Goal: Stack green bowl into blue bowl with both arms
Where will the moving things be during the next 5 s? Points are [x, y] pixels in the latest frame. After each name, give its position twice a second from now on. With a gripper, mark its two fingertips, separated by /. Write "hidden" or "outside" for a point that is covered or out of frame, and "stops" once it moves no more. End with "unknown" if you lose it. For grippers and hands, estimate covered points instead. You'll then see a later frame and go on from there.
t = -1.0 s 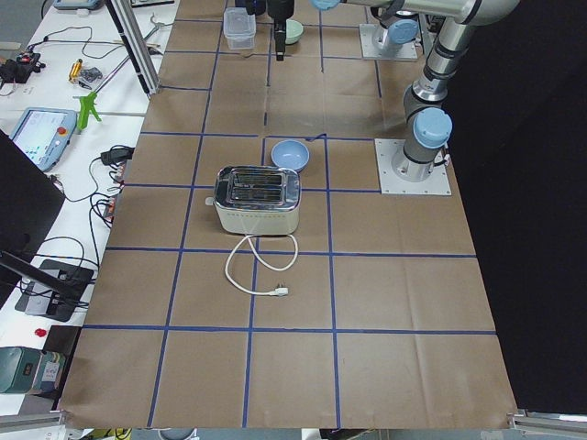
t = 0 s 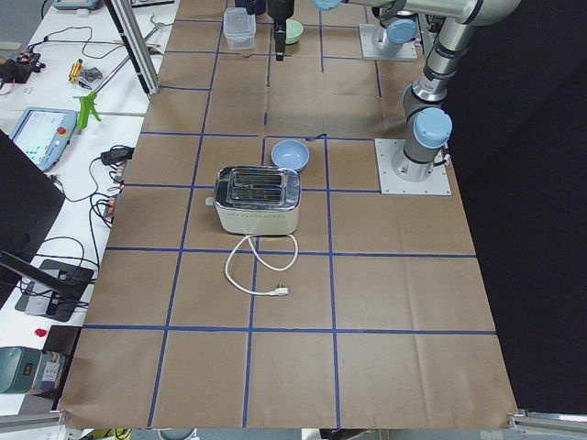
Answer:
blue bowl: [290, 155] [290, 155] [290, 155] [290, 155] [290, 155] [288, 154] [276, 129] [259, 84] stops
robot's left gripper: [279, 63]/[279, 44] [285, 97]/[283, 79] [287, 131]/[287, 113] [289, 148]/[292, 132] [290, 149]/[291, 141] [285, 139]/[285, 138] [269, 97]/[269, 96] [266, 75]/[266, 74] [269, 77]/[270, 75] [269, 74]/[274, 66] [266, 60]/[272, 47]
robot's right gripper: outside outside outside [292, 13]/[291, 3] [296, 28]/[296, 19] [297, 31]/[297, 24] [296, 28]/[296, 26] [290, 11]/[290, 10] outside outside outside

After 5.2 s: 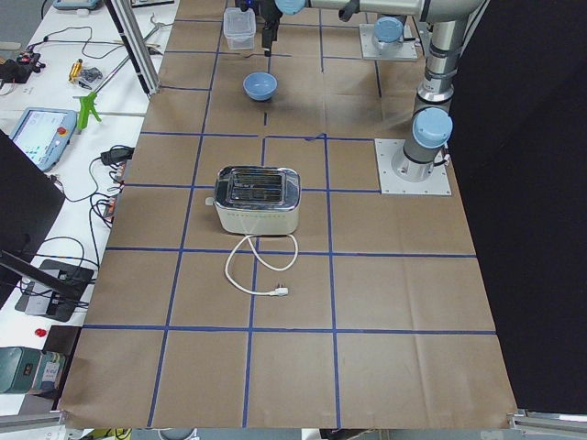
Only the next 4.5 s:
green bowl: hidden hidden [262, 40] [261, 53] [260, 67] [259, 79] stops
robot's right gripper: outside [275, 10]/[276, 9] [272, 45]/[272, 44] [269, 64]/[269, 63] [269, 70]/[270, 70] [267, 72]/[268, 71] [257, 60]/[263, 52] [266, 16]/[271, 6] outside outside

